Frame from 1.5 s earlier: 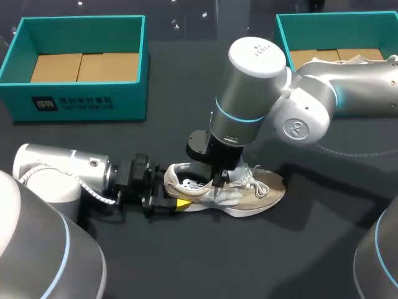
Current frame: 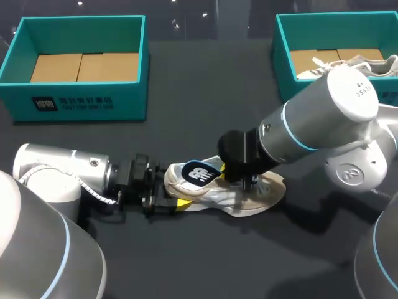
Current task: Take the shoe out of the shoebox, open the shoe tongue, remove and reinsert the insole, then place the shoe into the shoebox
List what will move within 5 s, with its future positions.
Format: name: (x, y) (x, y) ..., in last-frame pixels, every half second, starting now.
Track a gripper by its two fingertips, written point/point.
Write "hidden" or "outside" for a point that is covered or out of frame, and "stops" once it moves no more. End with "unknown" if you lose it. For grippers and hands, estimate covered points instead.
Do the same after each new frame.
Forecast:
black and blue insole: (224, 184) (219, 183) (214, 182) (209, 180) (203, 178) (201, 178) (201, 178) (200, 178) (197, 177) (188, 170) (184, 157)
robot's right gripper: (221, 178)/(221, 177) (216, 177)/(216, 175) (207, 175)/(206, 173) (194, 171)/(194, 170) (192, 171)/(192, 160) (192, 173)/(193, 162) (186, 173)/(185, 161) (181, 177)/(181, 166) (178, 175)/(178, 172) (166, 168)/(166, 166) (164, 164)/(164, 163)

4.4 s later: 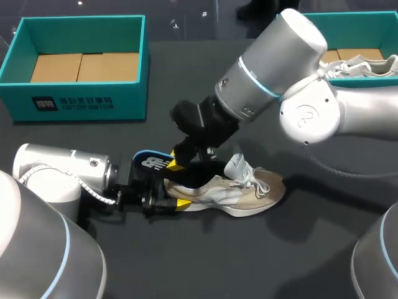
black and blue insole: (188, 173) (185, 160) (181, 147) (181, 132) (185, 115) (197, 114) (213, 127) (225, 139) (238, 153) (241, 154) (243, 154)
robot's right gripper: (169, 170)/(169, 168) (167, 167)/(167, 166) (150, 137)/(150, 136) (167, 133)/(166, 132) (168, 101)/(168, 99) (189, 105)/(188, 103) (207, 111)/(207, 109) (219, 117)/(219, 116) (232, 135)/(232, 133) (237, 136)/(237, 134) (237, 136)/(237, 134)

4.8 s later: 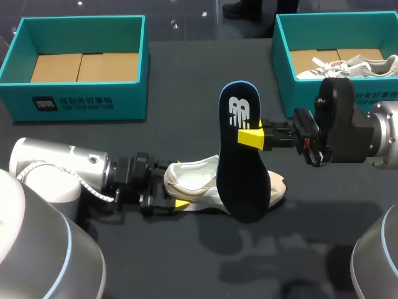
robot's left gripper: (190, 175)/(189, 204) (183, 173)/(183, 201) (185, 171)/(184, 200) (183, 170)/(182, 199) (184, 168)/(183, 196) (184, 166)/(183, 194) (185, 164)/(185, 192) (186, 165)/(185, 193) (187, 162)/(185, 190) (194, 148)/(193, 176) (207, 149)/(207, 175)

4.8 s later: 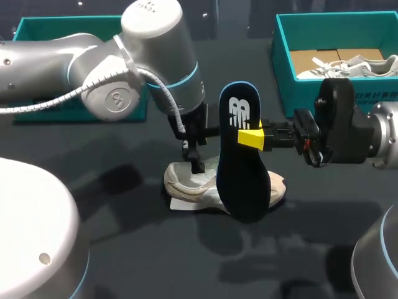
beige and white sneaker: (225, 186) (225, 186) (225, 186) (224, 186) (219, 183) (213, 179) (201, 178) (198, 179) (200, 186) (203, 193) (206, 201)
robot's left gripper: (203, 147)/(202, 174) (211, 155)/(211, 176) (215, 164)/(215, 176) (214, 173)/(214, 174) (211, 169)/(211, 169) (207, 162)/(206, 162) (202, 160)/(201, 160) (205, 161)/(204, 161) (207, 171)/(205, 171) (210, 184)/(209, 184) (215, 188)/(214, 188)

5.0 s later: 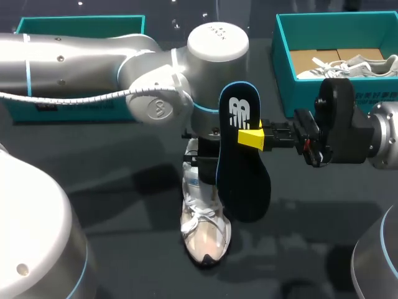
black and blue insole: (243, 154) (243, 154) (243, 154) (243, 154) (243, 154) (256, 141) (268, 127) (264, 121) (257, 119) (251, 118) (248, 117)
robot's left gripper: (215, 188)/(214, 188) (232, 188)/(217, 188) (252, 157)/(217, 166) (239, 139)/(208, 157) (242, 117)/(216, 139) (228, 93)/(214, 120) (218, 87)/(211, 116) (218, 88)/(211, 116) (218, 87)/(211, 116) (217, 86)/(212, 115) (217, 89)/(211, 118)
robot's right gripper: (237, 136)/(237, 135) (237, 136)/(237, 135) (237, 136)/(237, 135) (237, 136)/(237, 135) (237, 136)/(237, 135) (249, 129)/(248, 127) (268, 102)/(267, 101) (263, 91)/(263, 91) (249, 83)/(248, 83) (245, 84)/(245, 85) (245, 85)/(245, 86)

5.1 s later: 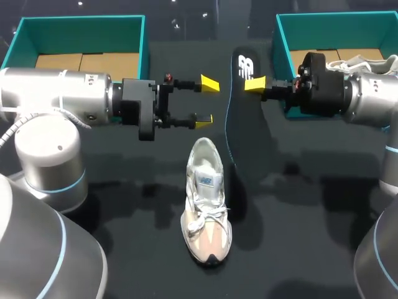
black and blue insole: (248, 117) (241, 116) (234, 115) (232, 114) (231, 113) (228, 111) (213, 113) (202, 112) (196, 108) (196, 100) (198, 93)
robot's left gripper: (218, 90)/(212, 118) (219, 91)/(215, 114) (228, 95)/(224, 109) (232, 98)/(230, 107) (232, 103)/(231, 107) (232, 104)/(232, 105) (214, 104)/(213, 106) (197, 113)/(197, 115) (192, 112)/(192, 115) (194, 109)/(194, 111) (195, 106)/(195, 108)
robot's right gripper: (244, 85)/(243, 86) (236, 84)/(236, 86) (230, 86)/(230, 88) (228, 86)/(228, 88) (227, 86)/(227, 88) (228, 83)/(228, 90) (238, 79)/(237, 107) (245, 83)/(243, 112) stops

